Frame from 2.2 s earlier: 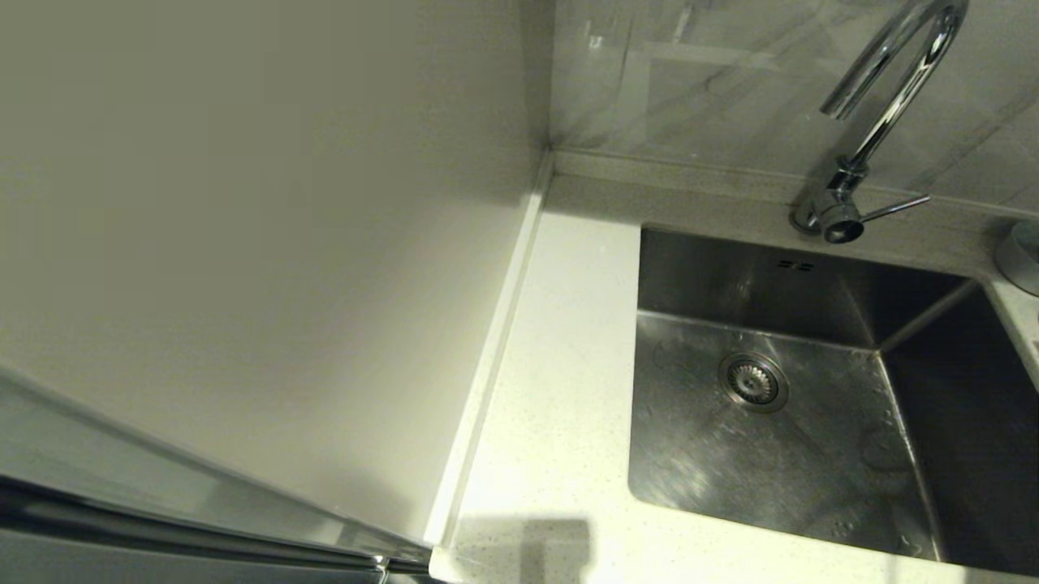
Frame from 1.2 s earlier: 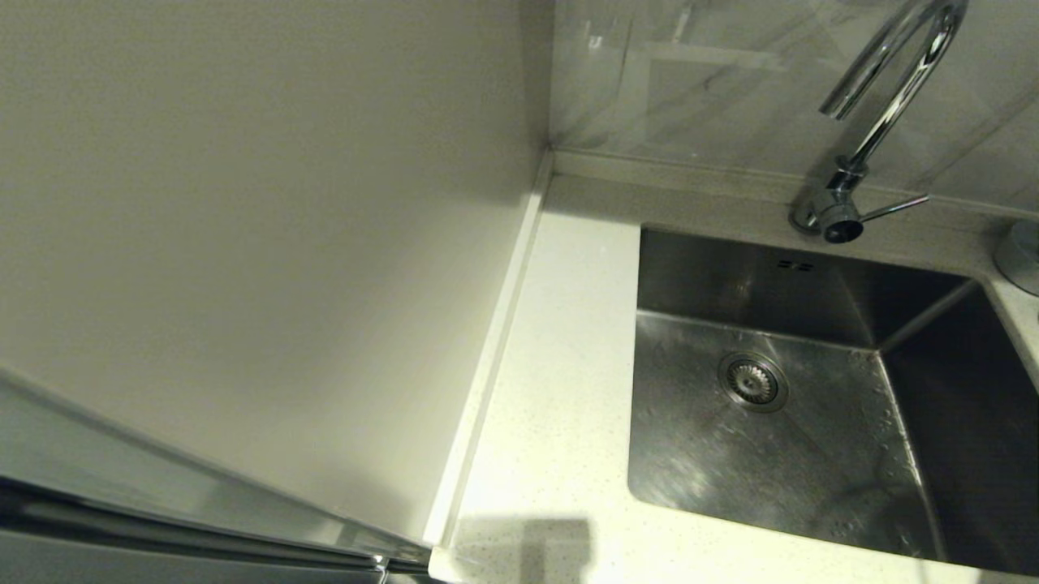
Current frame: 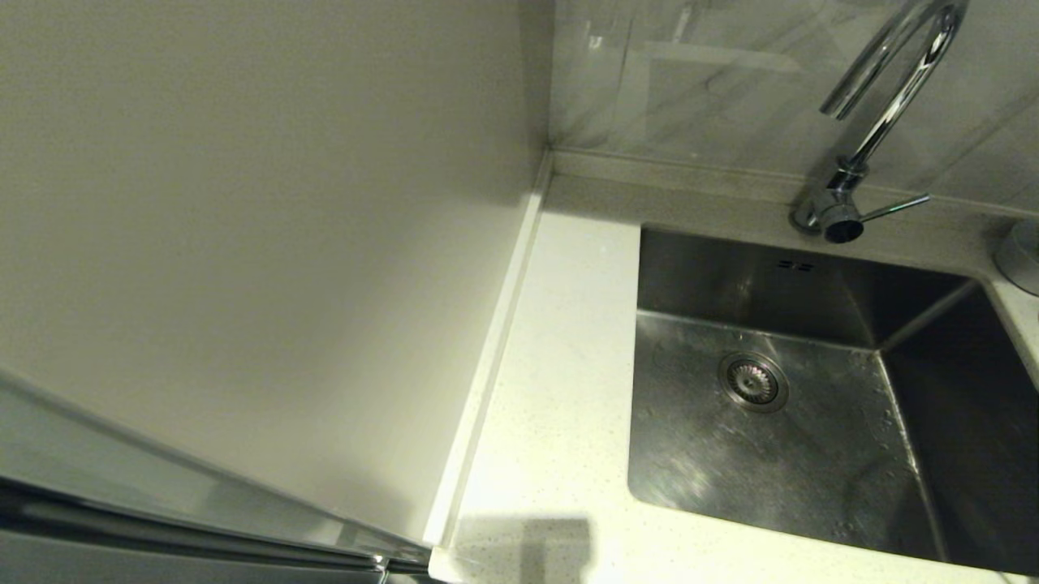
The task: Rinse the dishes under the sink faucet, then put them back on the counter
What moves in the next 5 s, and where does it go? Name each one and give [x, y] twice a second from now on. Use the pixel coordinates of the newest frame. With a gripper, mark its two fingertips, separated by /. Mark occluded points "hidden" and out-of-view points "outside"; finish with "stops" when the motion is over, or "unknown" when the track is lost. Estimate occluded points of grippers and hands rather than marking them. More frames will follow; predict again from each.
pink bowl: hidden hidden hidden hidden hidden [996, 415] [929, 403] [876, 387] [863, 381] [861, 379] [856, 377]
robot's right gripper: outside outside outside outside outside [934, 408]/[938, 408] [866, 392]/[869, 392] [822, 384]/[824, 384] [807, 375]/[808, 375] [805, 376]/[830, 375] [802, 354]/[854, 353]

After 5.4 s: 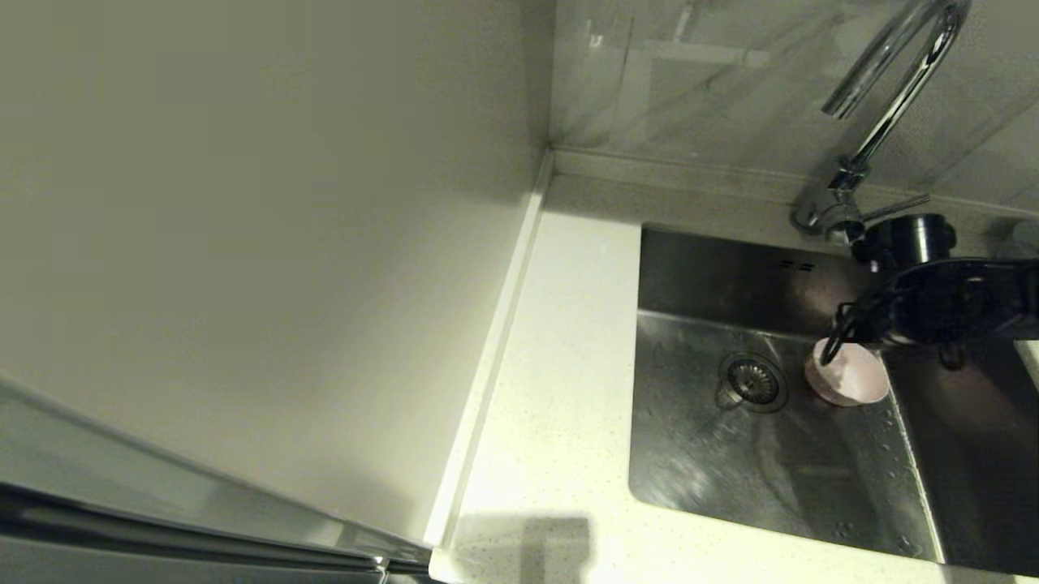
robot's right gripper: [843, 332]/[917, 331] [964, 312]/outside outside outside outside outside [1037, 334]/outside outside outside outside [978, 380]/[981, 379]

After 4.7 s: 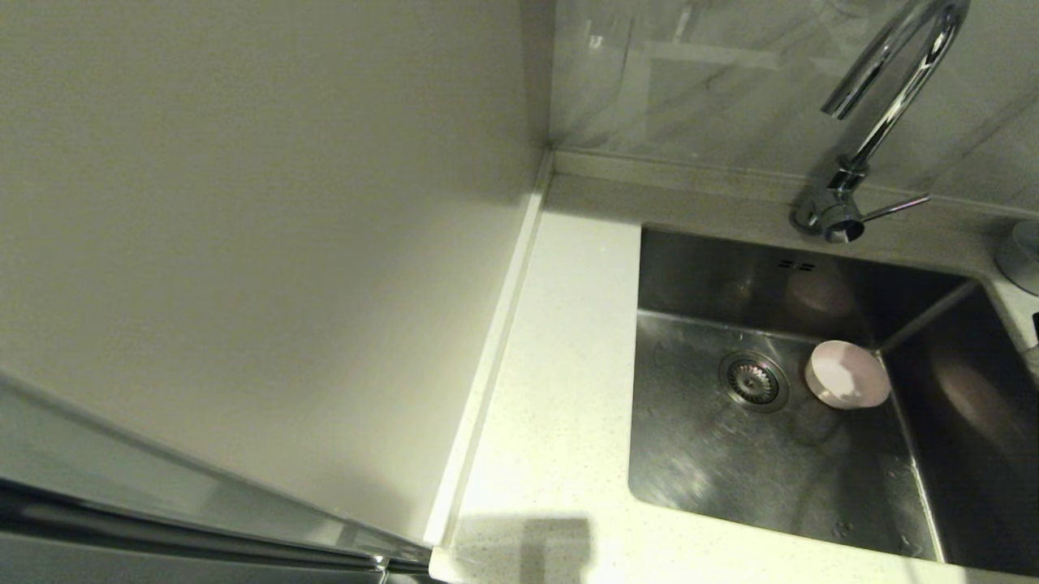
pale green bowl: hidden [968, 406] [945, 424] [927, 440] [905, 433] [877, 429] [862, 434] [849, 438] stops
robot's right gripper: outside [931, 397]/[935, 397] [874, 419]/[877, 419] [871, 437]/[874, 437] [850, 426]/[853, 425] [825, 424]/[827, 424] [817, 423]/[819, 423] [808, 418]/[829, 419] [832, 406]/[889, 412] [950, 426]/outside outside

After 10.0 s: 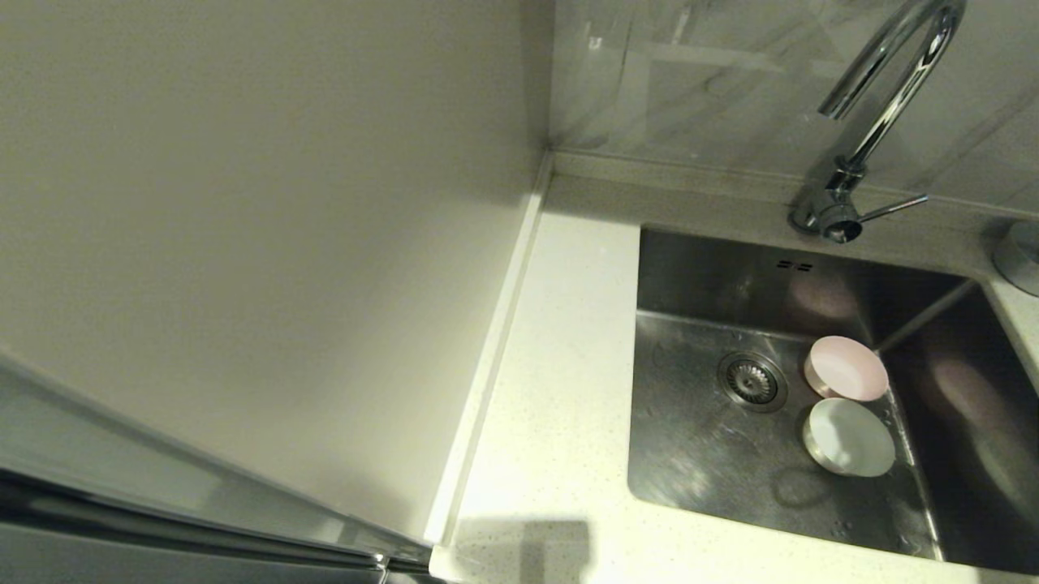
robot's right gripper: outside outside outside outside [1017, 273]/outside [1000, 268]/outside outside outside [1024, 259]/outside [1017, 267]/outside [1000, 271]/outside

